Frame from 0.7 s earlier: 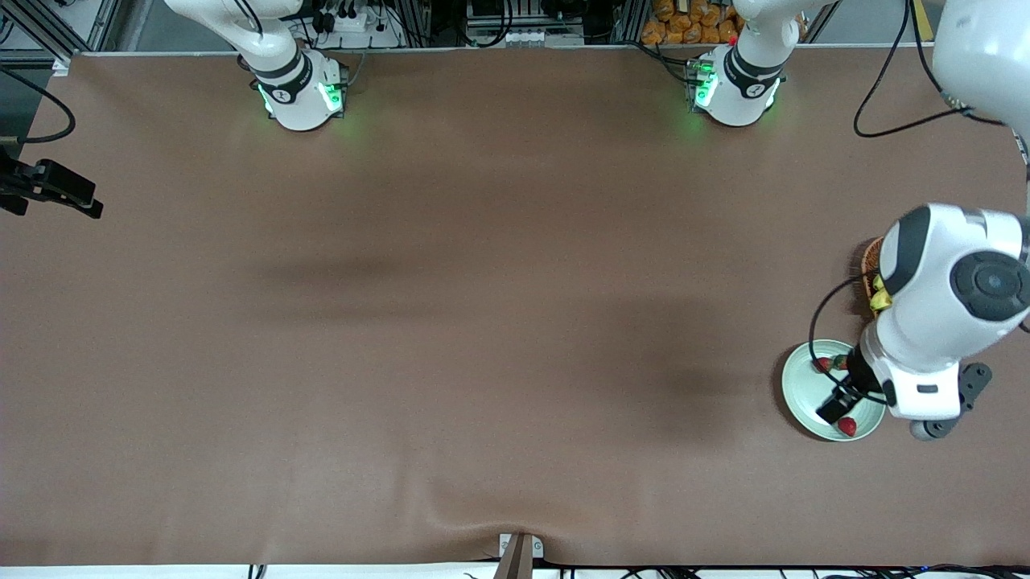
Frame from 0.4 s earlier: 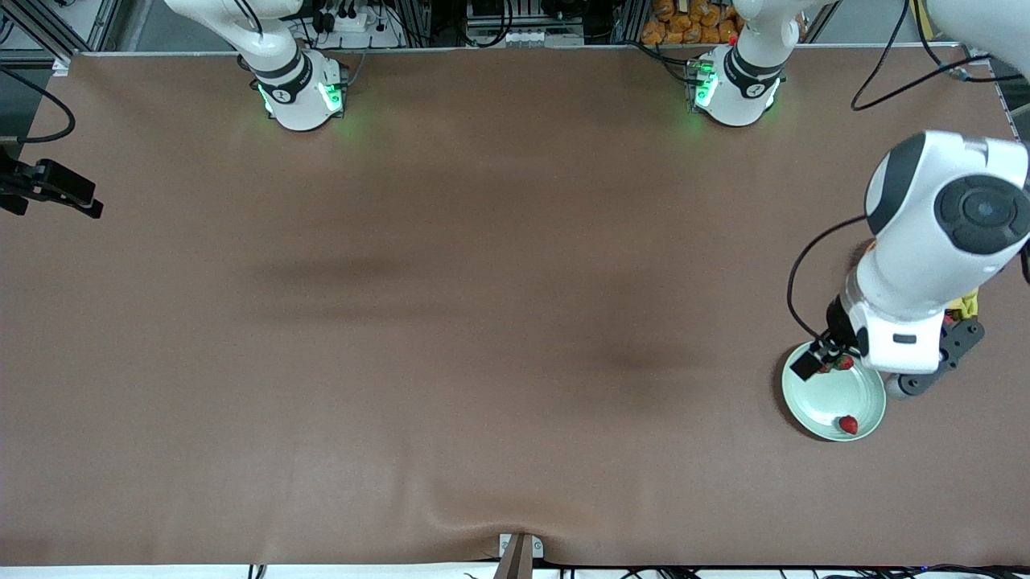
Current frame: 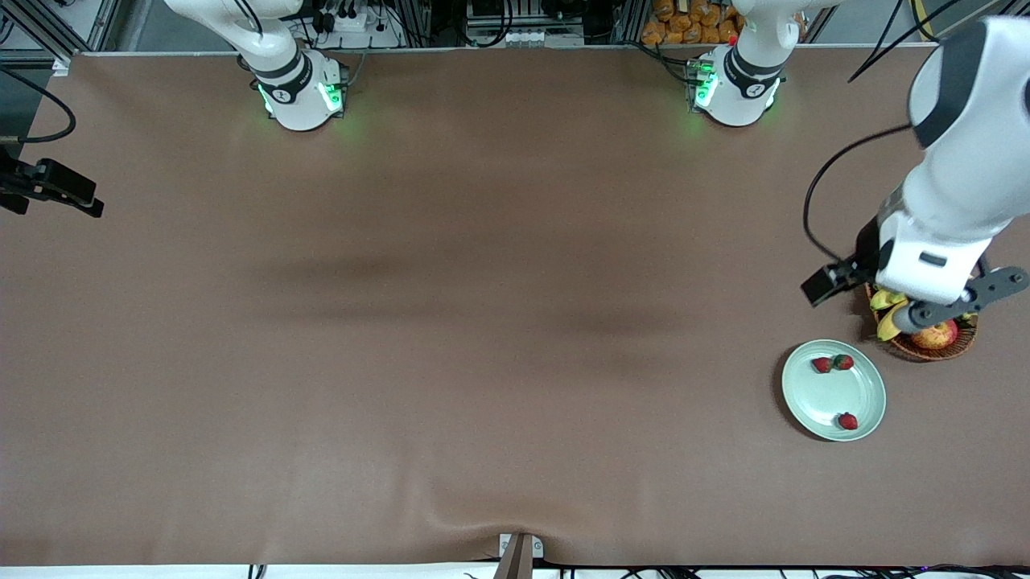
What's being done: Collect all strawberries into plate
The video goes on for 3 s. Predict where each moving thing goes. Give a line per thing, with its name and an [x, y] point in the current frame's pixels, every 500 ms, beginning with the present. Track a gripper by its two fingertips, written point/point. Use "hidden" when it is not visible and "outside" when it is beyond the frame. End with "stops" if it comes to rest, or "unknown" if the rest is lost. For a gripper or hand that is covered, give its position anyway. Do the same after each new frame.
robot's left gripper: [813, 302]/[870, 278] [837, 224]/[906, 221] [819, 199]/[886, 201] [824, 196]/[891, 205] [830, 199]/[898, 207] [832, 200]/[900, 207] unknown

